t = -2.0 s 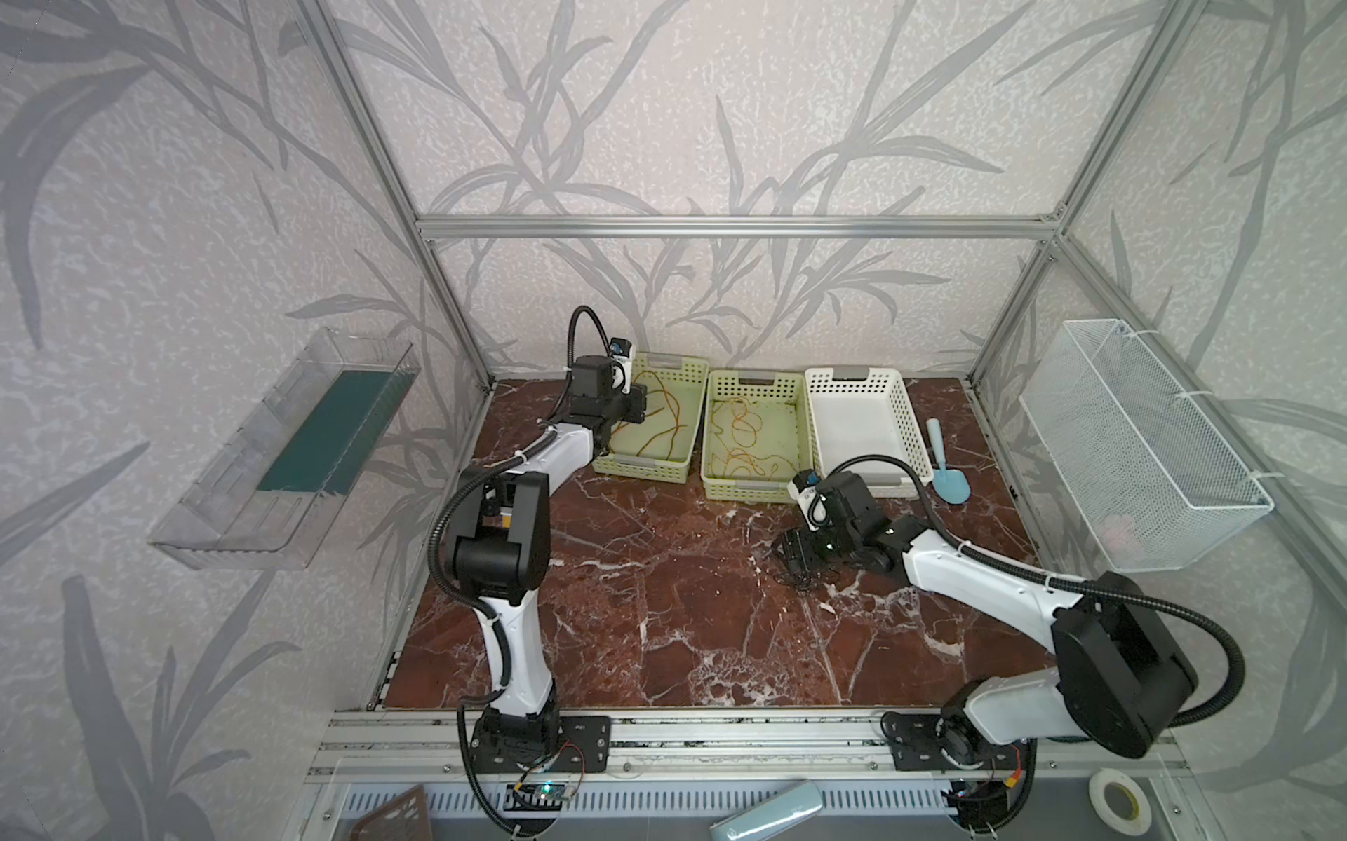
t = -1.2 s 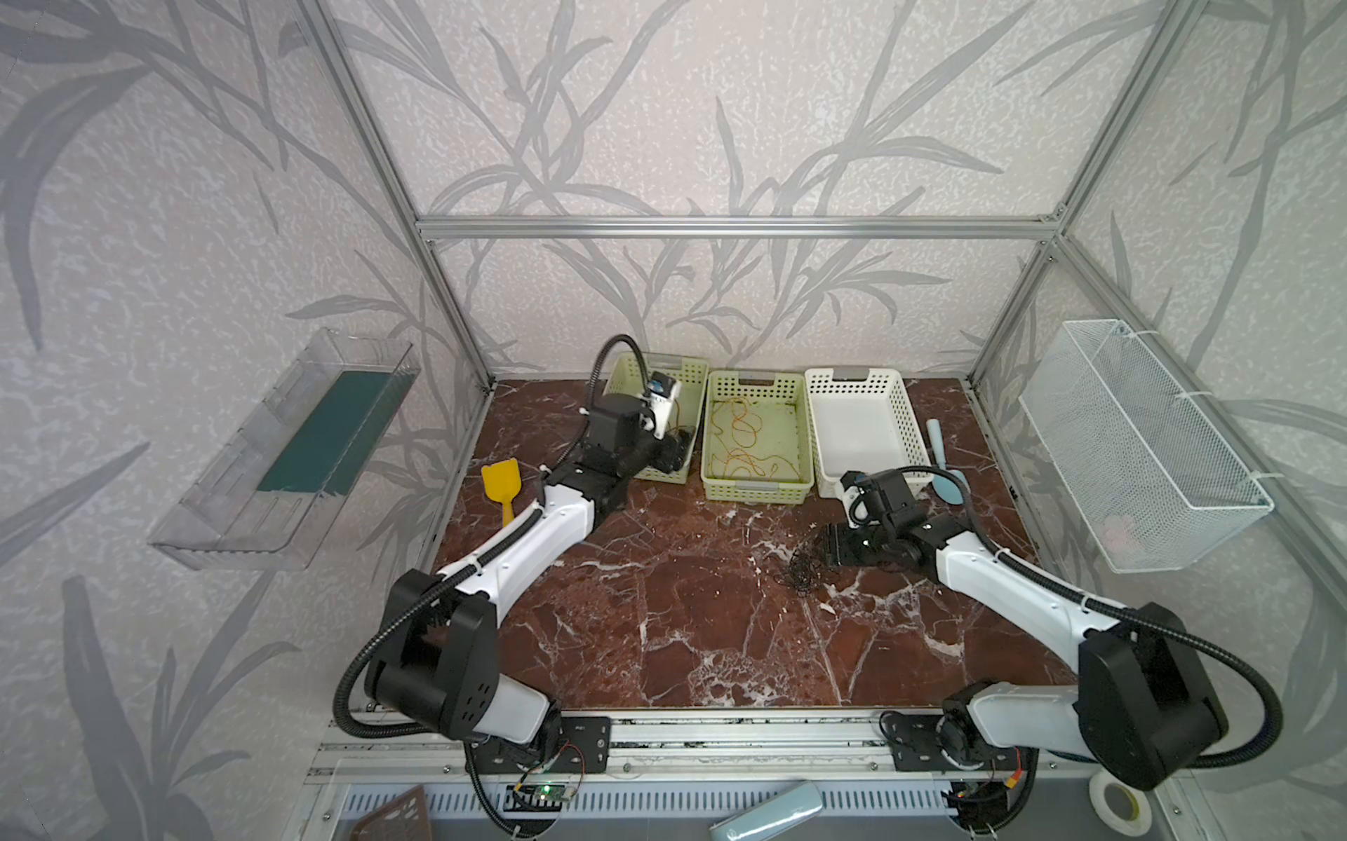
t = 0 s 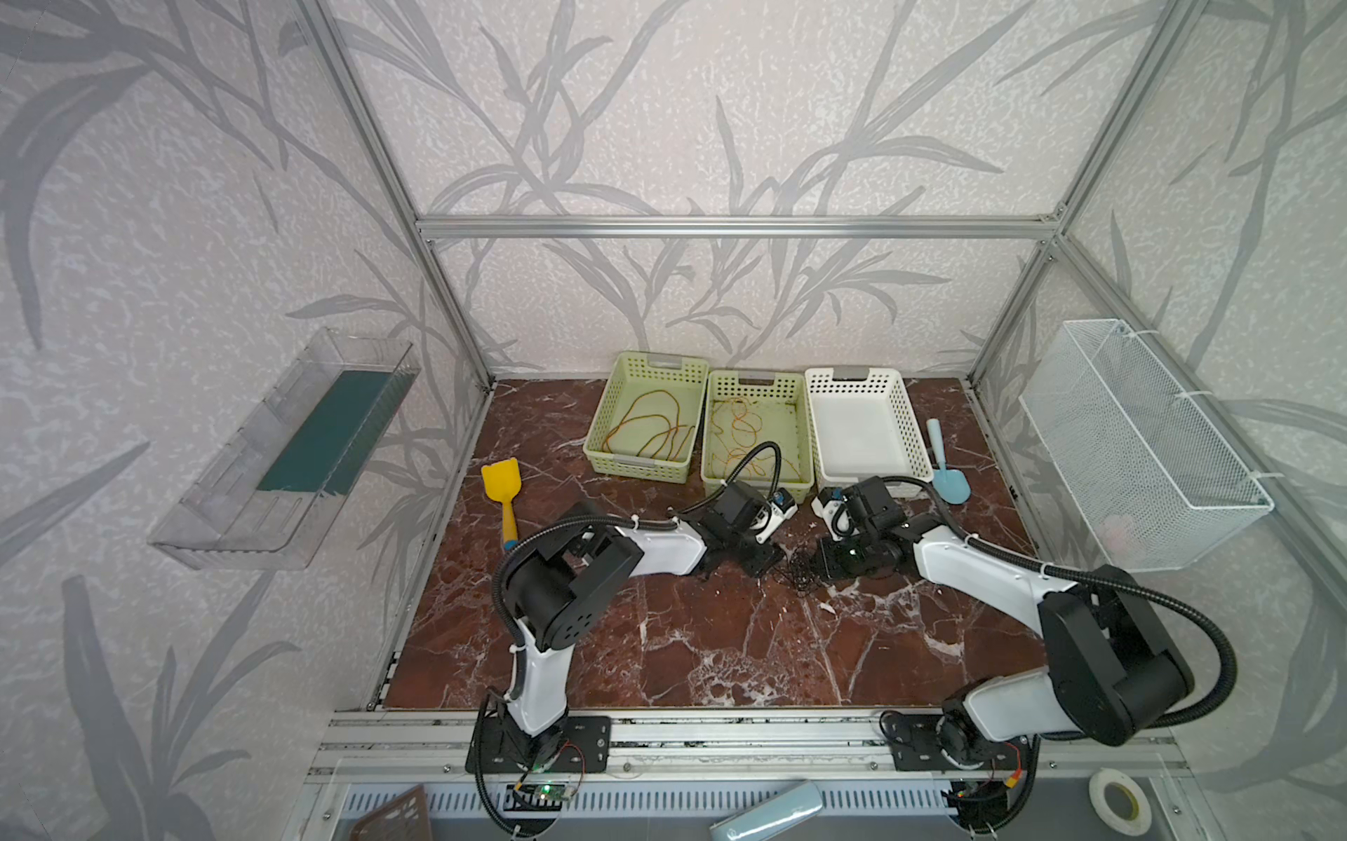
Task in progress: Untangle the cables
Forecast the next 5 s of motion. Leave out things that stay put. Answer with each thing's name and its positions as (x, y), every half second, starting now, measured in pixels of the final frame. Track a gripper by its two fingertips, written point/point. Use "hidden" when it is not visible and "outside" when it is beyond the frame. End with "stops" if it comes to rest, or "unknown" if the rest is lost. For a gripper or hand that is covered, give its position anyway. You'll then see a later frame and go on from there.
black cable: (802, 568) (817, 547) (834, 540) (852, 543) (859, 548) (824, 549) (803, 553) (799, 550) (796, 545) (793, 536) (807, 509)
black cable: (798, 568) (779, 553) (709, 534) (673, 531) (654, 532) stops
black cable: (800, 572) (787, 555) (719, 538) (682, 534) (660, 534) stops
robot's left gripper: (767, 537)/(783, 558) (756, 546)/(756, 546) (692, 488)/(692, 488) (624, 477)/(624, 477) (637, 491)/(638, 492) (690, 496)/(721, 520) (781, 519)/(804, 546) (797, 524)/(797, 524) (789, 508)/(789, 508) (799, 492)/(799, 492) (816, 441)/(816, 442)
robot's right gripper: (809, 566)/(811, 566) (831, 527)/(832, 527) (867, 525)/(868, 525) (891, 543)/(892, 544) (889, 529)/(890, 529) (823, 532)/(824, 531) (796, 534)/(798, 534) (800, 528)/(802, 526) (799, 529)/(818, 516) (774, 530)/(794, 515) (789, 525)/(797, 520)

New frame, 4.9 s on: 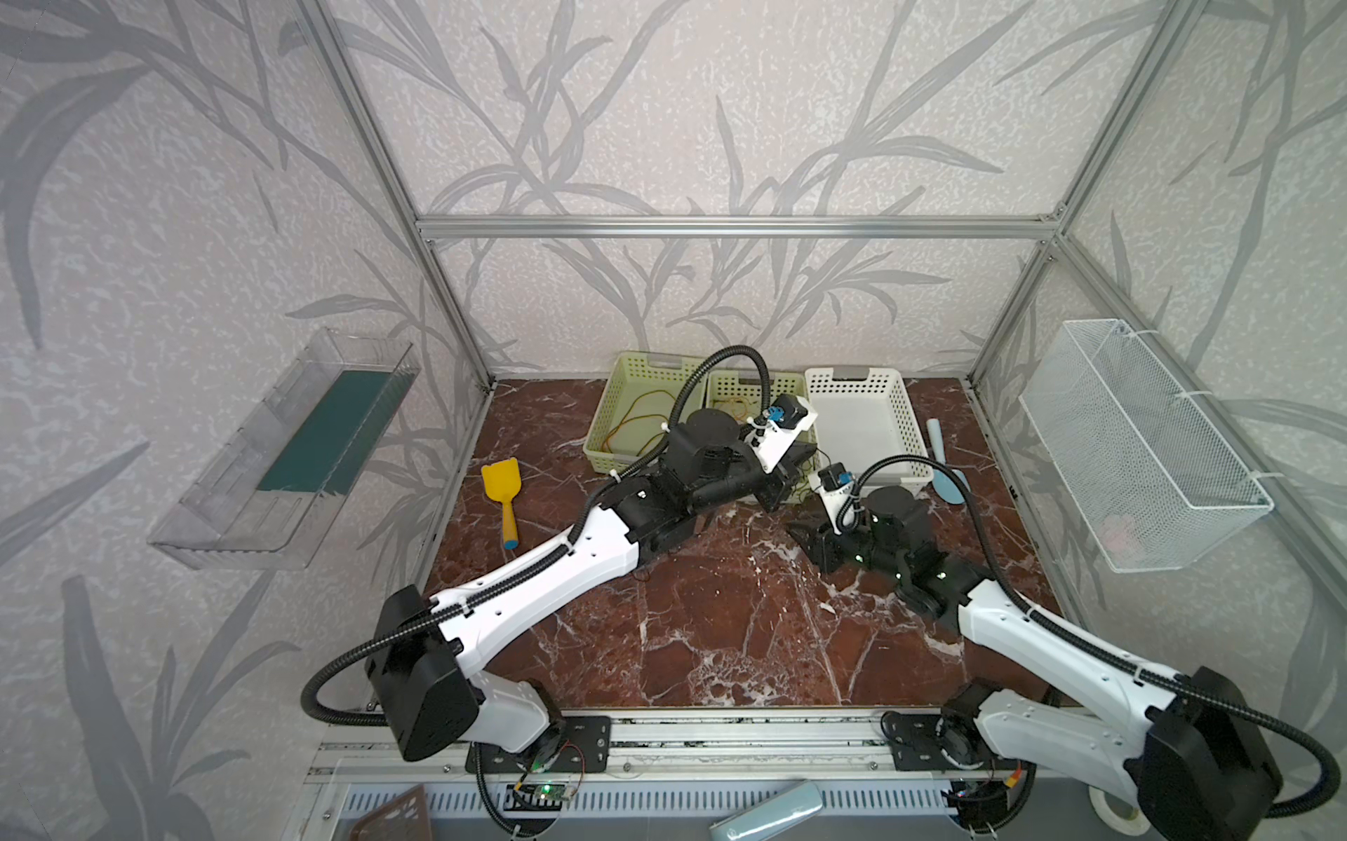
black cable: (802, 515) (842, 471) (854, 459) (866, 447) (860, 439) (851, 438) (847, 442) stops
robot's left gripper: (815, 449)/(815, 449) (837, 397)/(837, 397) (860, 368)/(860, 368) (869, 367)/(869, 367) (829, 368)/(867, 393) (807, 366)/(844, 393) (773, 402)/(811, 426) (620, 476)/(671, 478) (581, 553)/(625, 522) (623, 548)/(629, 543) (662, 503)/(662, 503)
robot's right gripper: (786, 525)/(798, 518) (814, 527)/(814, 527) (849, 530)/(849, 530) (868, 502)/(869, 502) (869, 478)/(869, 478) (873, 419)/(873, 419) (853, 417)/(873, 425) (832, 436)/(879, 441) (777, 480)/(822, 467) (765, 497)/(808, 482) (700, 525)/(735, 505)

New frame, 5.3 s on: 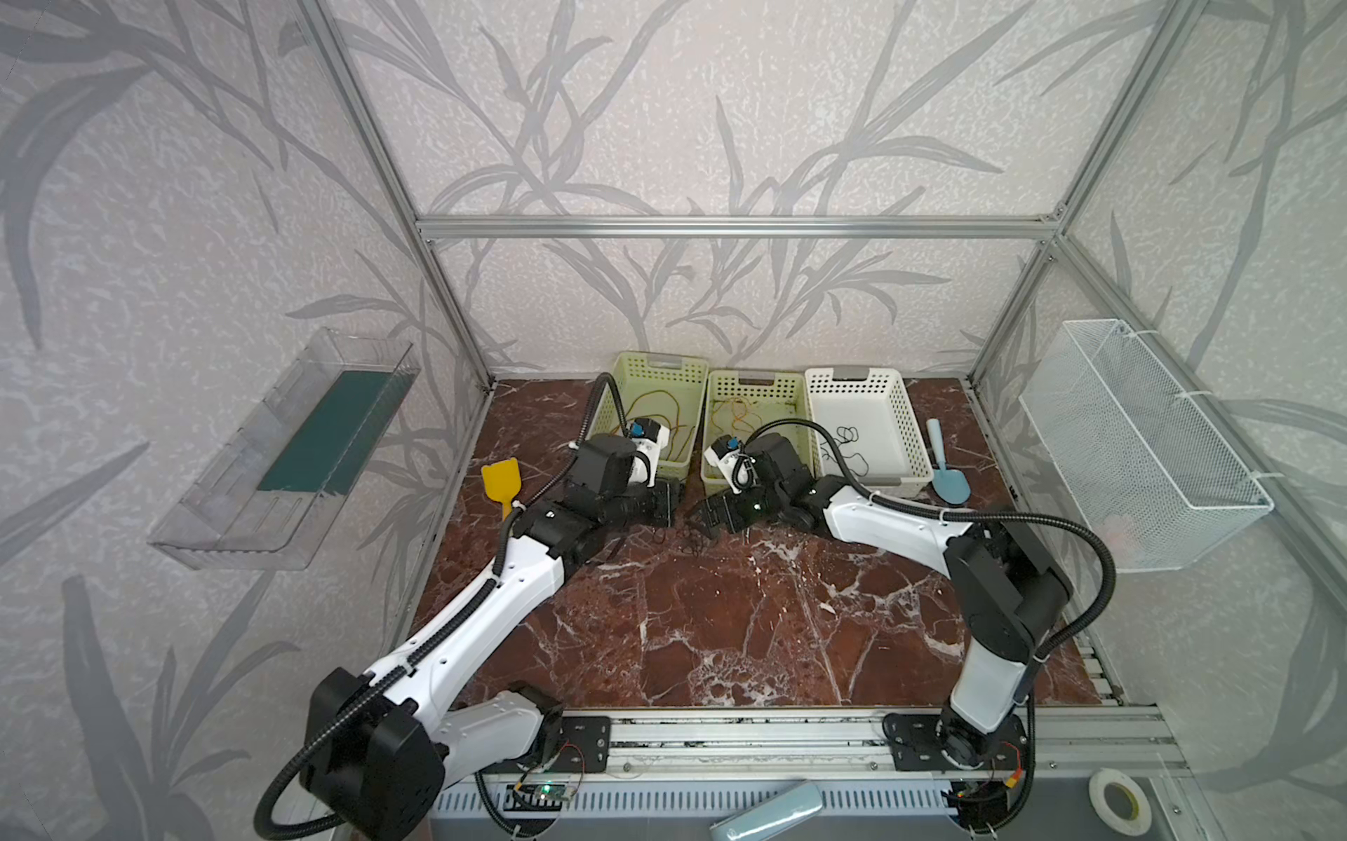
black cable: (673, 524) (699, 475) (722, 458) (724, 456) (726, 453) (731, 443) (736, 434) (685, 413) (702, 422) (725, 423) (765, 326)
black cable: (680, 530) (703, 519) (741, 524) (746, 533) (745, 536) (752, 543) (759, 550) (768, 563) (747, 563) (727, 544) (742, 572)
robot's left gripper: (686, 489)/(686, 489) (694, 425)/(694, 425) (694, 407)/(694, 407) (713, 412)/(713, 412) (722, 409)/(722, 409) (739, 415)/(739, 415) (718, 372)/(719, 372) (684, 342)/(684, 342) (698, 363)/(699, 363) (712, 363)/(712, 363) (744, 279)/(744, 279)
robot's right gripper: (685, 518)/(718, 503) (703, 530)/(730, 521) (746, 539)/(769, 532) (751, 544)/(775, 526) (738, 533)/(761, 516) (739, 515)/(751, 511) (759, 546)/(763, 545) (785, 555)/(789, 554) (734, 556)/(758, 533) (690, 530)/(713, 506) (715, 570)/(717, 569)

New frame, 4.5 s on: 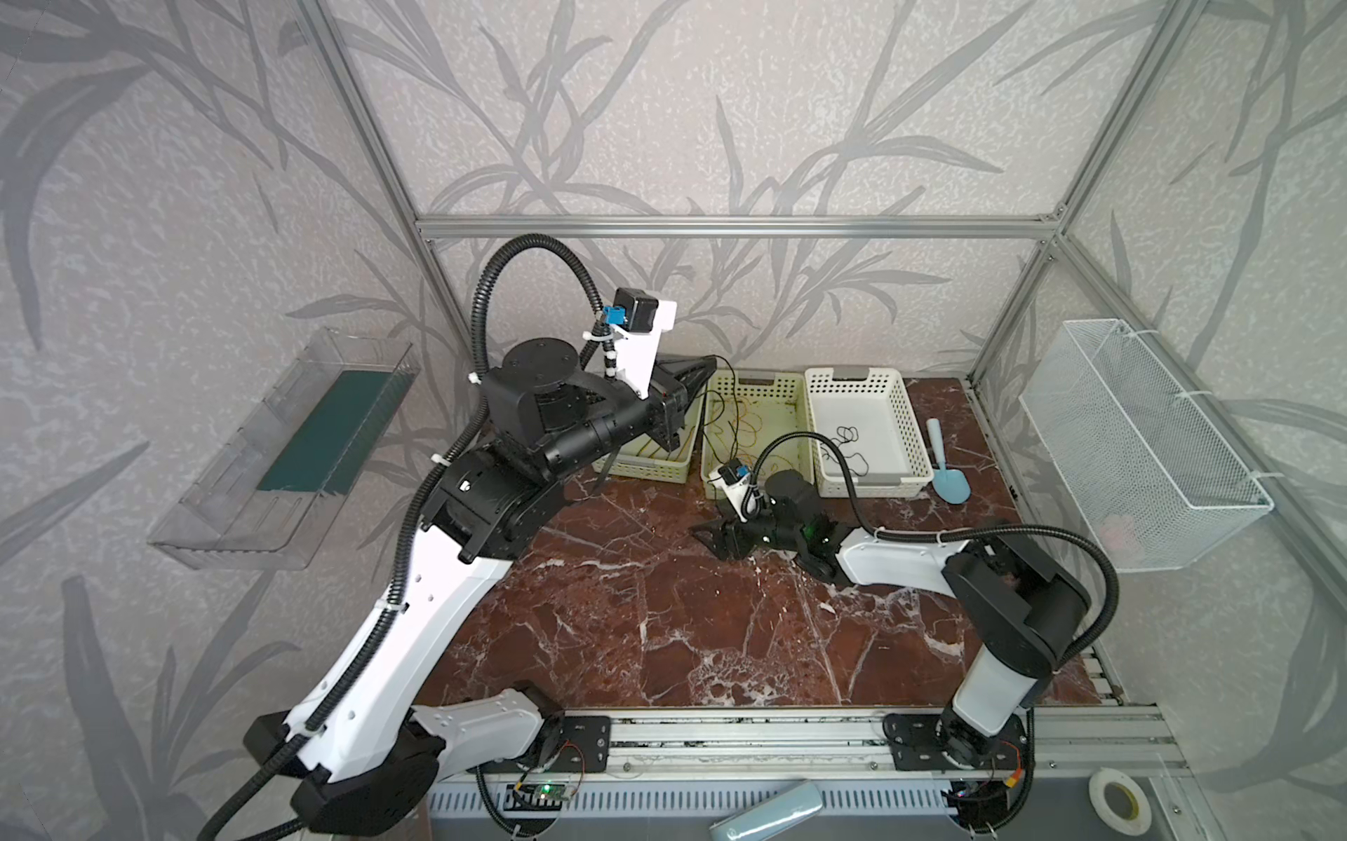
black cable: (726, 423) (768, 320) (821, 299) (842, 363) (854, 418) (861, 448) stops
black cable: (726, 542) (743, 574) (749, 576) (760, 578) stops
robot's left gripper: (713, 362)/(713, 362) (747, 272)/(747, 272) (802, 235)/(802, 236) (846, 314)/(846, 314) (872, 350)/(872, 350) (825, 376)/(863, 395) (755, 392)/(795, 417) (691, 504)/(719, 516) (697, 546)/(719, 556) (730, 550)/(752, 570) (739, 542)/(759, 564)
robot's right gripper: (691, 530)/(711, 509) (716, 571)/(718, 570) (724, 571)/(738, 559) (774, 564)/(804, 542) (807, 583)/(842, 566) (807, 584)/(840, 572) (773, 594)/(800, 585) (774, 576)/(774, 575) stops

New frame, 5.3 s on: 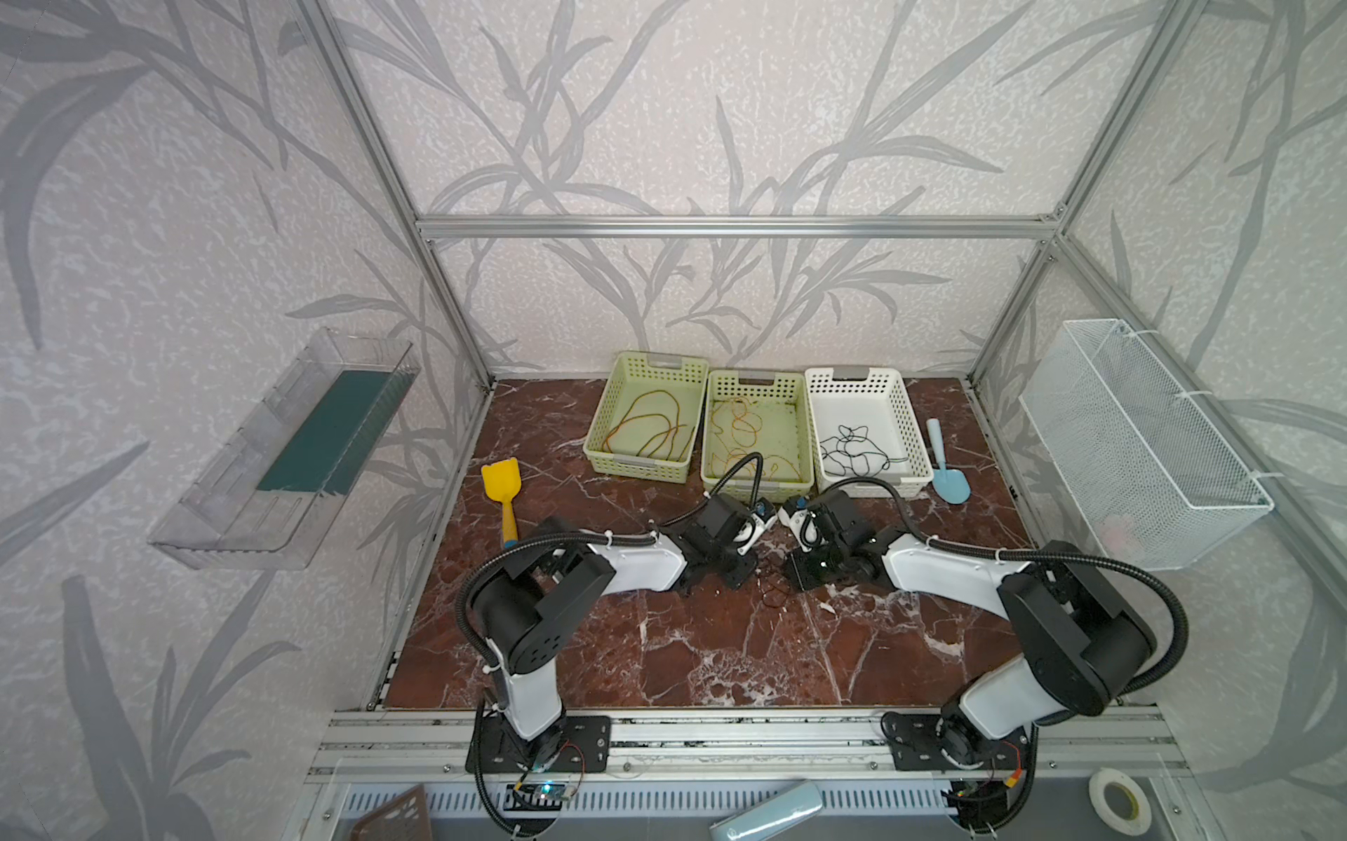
black cable: (764, 578) (764, 569) (764, 562) (764, 561) (764, 570) (764, 572) (755, 577) (749, 581) (749, 582) (744, 572) (737, 558)
robot's left gripper: (748, 550)/(757, 560) (737, 529)/(737, 529) (729, 505)/(729, 505) (721, 514)/(721, 514) (712, 534)/(732, 547) (740, 523)/(764, 543) (692, 519)/(729, 538) (691, 550)/(722, 568) (711, 544)/(740, 563) (707, 553)/(707, 553) (683, 513)/(683, 513)
robot's right gripper: (783, 571)/(783, 571) (808, 553)/(808, 553) (808, 540)/(808, 540) (819, 521)/(819, 521) (811, 553)/(811, 553) (802, 560)/(802, 560) (755, 571)/(755, 570) (756, 573)/(756, 573) (762, 572)/(762, 571) (778, 559)/(779, 558) (779, 558)/(780, 558)

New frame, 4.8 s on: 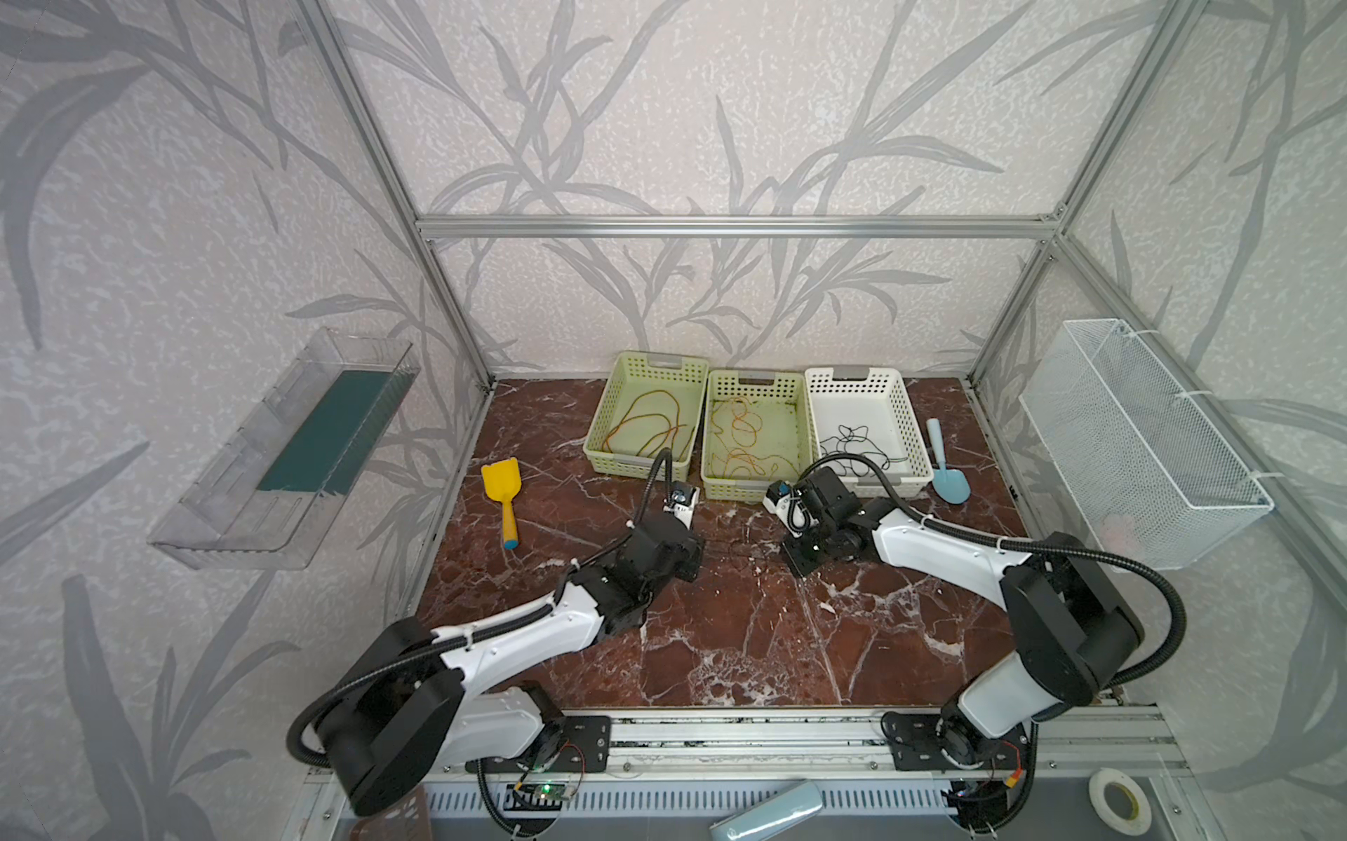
black cable: (741, 566) (730, 547) (743, 528) (754, 515) (766, 494) (796, 437) (839, 384) (846, 390) (852, 423) (850, 439) (850, 446)
robot's left gripper: (689, 525)/(690, 525) (683, 505)/(684, 505) (727, 466)/(727, 466) (745, 446)/(745, 446) (779, 424)/(779, 424) (820, 334)/(820, 334) (862, 265)/(863, 265) (838, 287)/(838, 288) (833, 340)/(833, 340) (836, 367)/(856, 376) (823, 374)/(846, 385)
robot's right gripper: (784, 556)/(785, 555) (777, 552)/(778, 552) (776, 573)/(786, 568) (762, 560)/(782, 539) (729, 525)/(745, 504) (740, 539)/(748, 530) (795, 517)/(797, 516) (861, 478)/(865, 478) (870, 439)/(873, 439) (870, 446)/(874, 446) (865, 431)/(891, 434)

